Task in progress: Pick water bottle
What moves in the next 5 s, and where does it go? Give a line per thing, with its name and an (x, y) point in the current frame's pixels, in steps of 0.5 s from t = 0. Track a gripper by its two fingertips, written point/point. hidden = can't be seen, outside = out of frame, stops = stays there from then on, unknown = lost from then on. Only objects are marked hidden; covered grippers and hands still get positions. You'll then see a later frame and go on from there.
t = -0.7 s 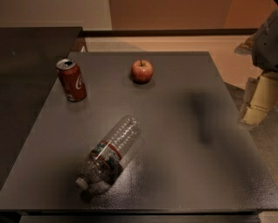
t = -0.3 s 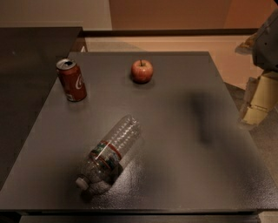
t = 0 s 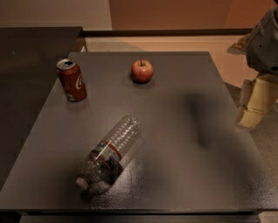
clear plastic water bottle: (110, 151) (110, 151) (110, 151) (110, 151) (110, 151) (110, 151) (110, 151) (113, 155) (113, 151) (111, 141) (108, 120)
robot gripper: (241, 130)/(228, 51) (217, 140)/(193, 58) (190, 148)/(154, 66) (167, 155)/(119, 82) (154, 164)/(97, 100) (147, 174)/(84, 119) (148, 180)/(84, 130) (133, 174)/(95, 144) (124, 167)/(97, 143) (119, 155)/(95, 130) (116, 134)/(93, 107)

